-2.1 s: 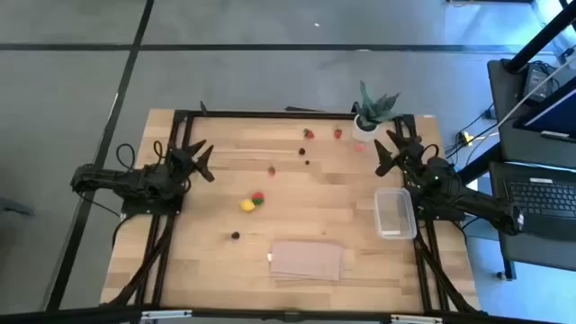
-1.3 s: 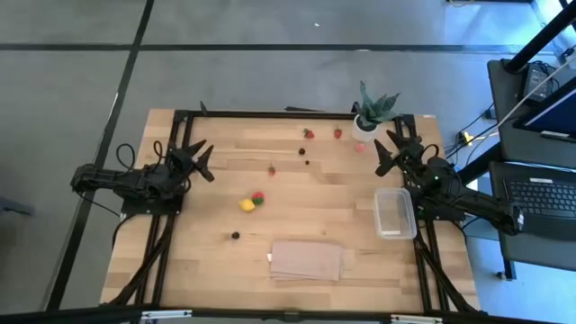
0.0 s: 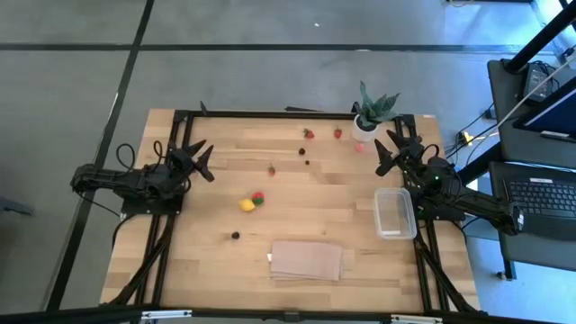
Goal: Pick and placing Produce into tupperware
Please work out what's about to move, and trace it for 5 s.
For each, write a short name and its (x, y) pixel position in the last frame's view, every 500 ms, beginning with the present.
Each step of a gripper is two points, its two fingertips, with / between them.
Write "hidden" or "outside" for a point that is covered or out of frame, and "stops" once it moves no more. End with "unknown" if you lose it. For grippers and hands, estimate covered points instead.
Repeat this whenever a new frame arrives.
robot's right gripper: (375, 140)/(386, 131) (375, 140)/(385, 132) (371, 145)/(380, 135) (372, 145)/(382, 133) (372, 146)/(380, 135) (366, 146)/(377, 135) (358, 149)/(372, 144) (355, 151)/(370, 148) (352, 151)/(367, 148) (350, 150)/(365, 147) (346, 149)/(361, 147)

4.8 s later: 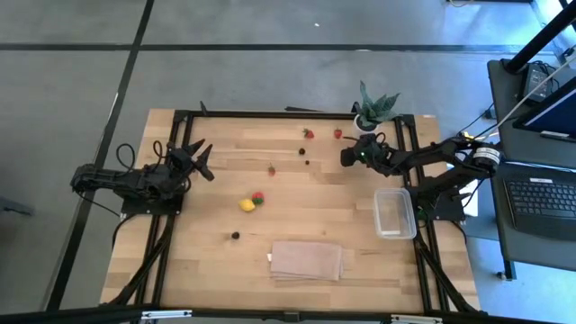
pink strawberry: hidden hidden hidden hidden hidden hidden (389, 182) (386, 200) hidden hidden (380, 204)
robot's right gripper: (347, 149)/(362, 146) (348, 151)/(363, 149) (351, 151)/(360, 150) (351, 152)/(355, 151) (339, 154)/(343, 153) (325, 165)/(327, 160) (378, 179)/(380, 174) (387, 210)/(389, 205) (386, 215)/(388, 211) (384, 218)/(390, 210) (379, 210)/(385, 201)

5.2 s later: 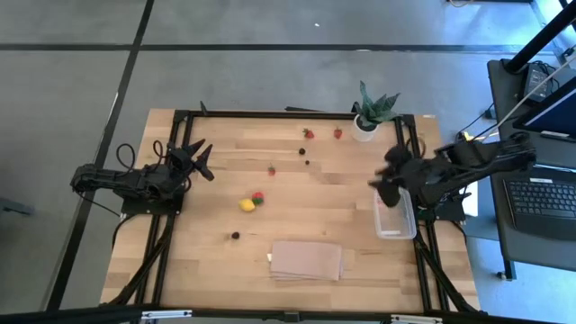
robot's right gripper: (368, 182)/(375, 172) (336, 146)/(347, 137) (328, 128)/(342, 127) (324, 138)/(337, 137) (325, 141)/(337, 141) (326, 142)/(338, 142) (324, 144)/(336, 144) (321, 144)/(337, 145) stops

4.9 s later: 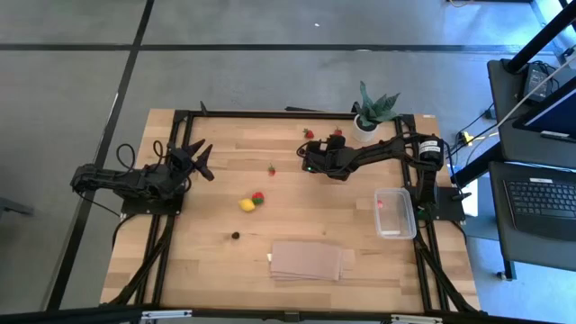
robot's right gripper: (320, 141)/(340, 145) (320, 143)/(339, 147) (324, 136)/(343, 141) (329, 132)/(348, 138) (329, 133)/(347, 138) (328, 133)/(345, 138) (327, 133)/(343, 137) (330, 134)/(340, 136) (331, 134)/(338, 136) (311, 140)/(319, 140) (332, 152)/(340, 151)

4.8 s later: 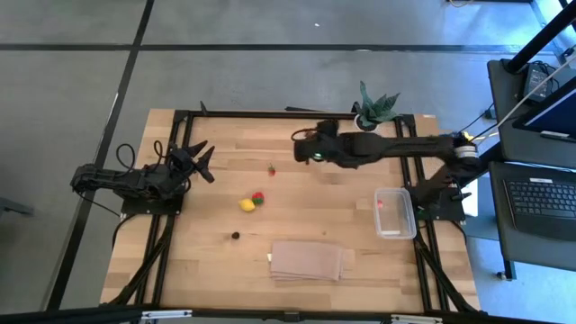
robot's right gripper: (308, 141)/(316, 140) (353, 177)/(362, 177) (375, 218)/(385, 218) (398, 215)/(408, 214) (396, 216)/(409, 213) (371, 208)/(390, 202) (322, 166)/(338, 155) (311, 139)/(321, 126) (307, 133)/(313, 117) (307, 135)/(312, 119) (312, 137)/(317, 122)

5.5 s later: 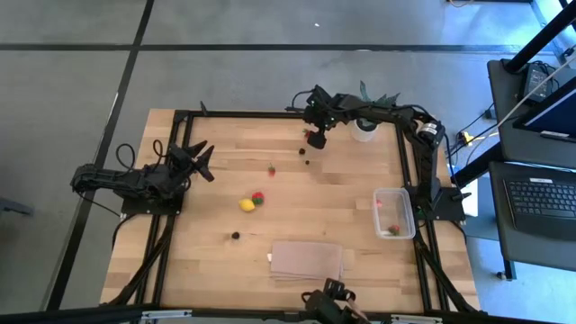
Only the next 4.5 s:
robot's right gripper: (310, 137)/(315, 124) (308, 143)/(313, 130) (307, 143)/(311, 132) (307, 140)/(309, 134) (307, 139)/(310, 134) (324, 142)/(327, 136) (364, 171)/(370, 166) (381, 209)/(387, 205) (383, 220)/(389, 216) (383, 226)/(395, 219)

